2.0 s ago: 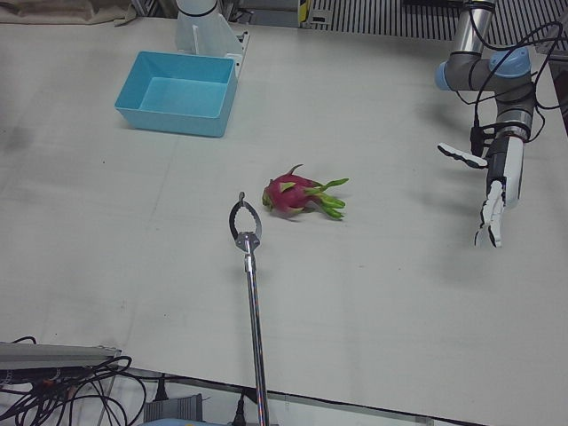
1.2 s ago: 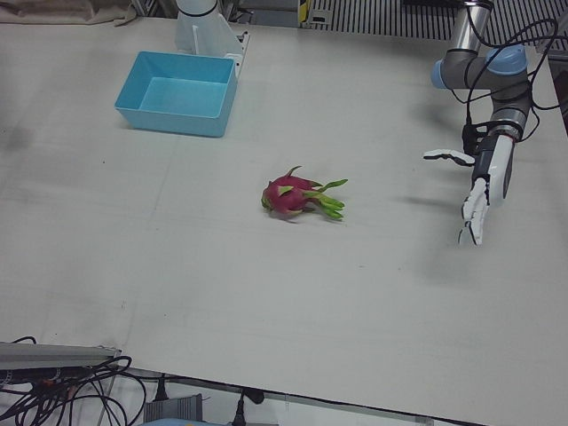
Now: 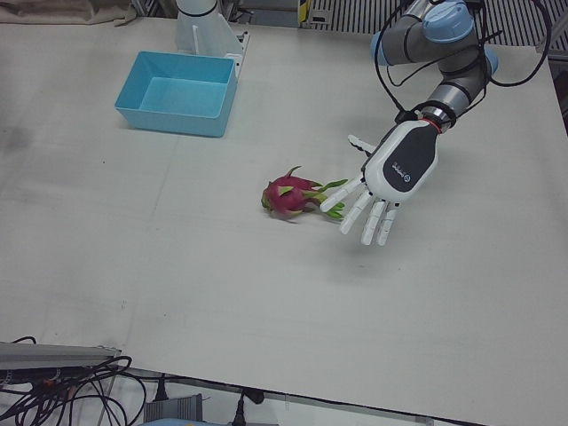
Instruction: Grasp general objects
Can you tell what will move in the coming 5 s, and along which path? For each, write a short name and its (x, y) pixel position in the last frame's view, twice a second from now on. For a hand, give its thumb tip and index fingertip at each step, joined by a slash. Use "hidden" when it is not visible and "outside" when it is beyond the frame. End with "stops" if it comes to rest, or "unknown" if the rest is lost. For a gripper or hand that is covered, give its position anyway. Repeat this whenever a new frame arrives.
white five-fingered robot hand: (350, 138)/(322, 209) (351, 138)/(324, 211) (353, 138)/(326, 213) (348, 146)/(318, 211) (336, 160)/(303, 206) (325, 159)/(291, 204) (314, 156)/(280, 203) (303, 155)/(270, 202) (297, 157)/(265, 205) (292, 159)/(261, 208) (288, 163)/(258, 209)

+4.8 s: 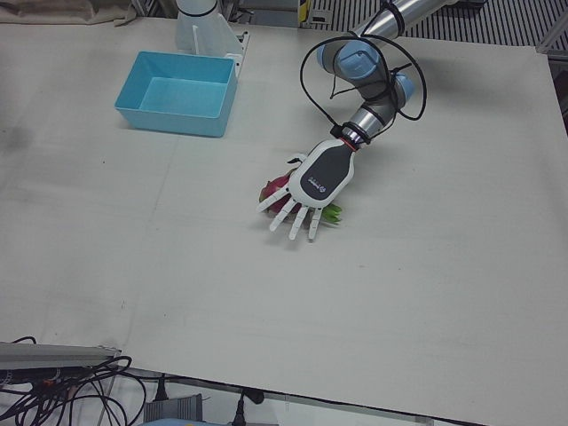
pink dragon fruit: (296, 196) (294, 196) (293, 195) (292, 195) (291, 194) (291, 194) (291, 194) (289, 188) (286, 179) (282, 168) (279, 148)
white five-fingered robot hand: (288, 161)/(258, 209) (288, 166)/(258, 209) (288, 168)/(256, 209) (288, 168)/(255, 208) (289, 168)/(254, 208) (290, 168)/(254, 209) (291, 169)/(255, 210) (285, 164)/(258, 206) (277, 158)/(263, 201) (269, 149)/(266, 192) (267, 131)/(262, 172)

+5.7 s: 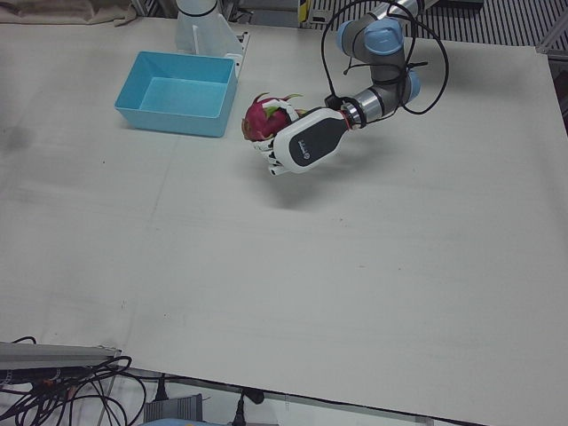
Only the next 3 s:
pink dragon fruit: (274, 121) (246, 99) (219, 78) (208, 75) (198, 73) (196, 84) (195, 97)
white five-fingered robot hand: (264, 106)/(256, 145) (241, 83)/(226, 119) (218, 60)/(196, 94) (208, 55)/(183, 86) (199, 51)/(171, 79) (200, 45)/(154, 80) (203, 40)/(136, 81)

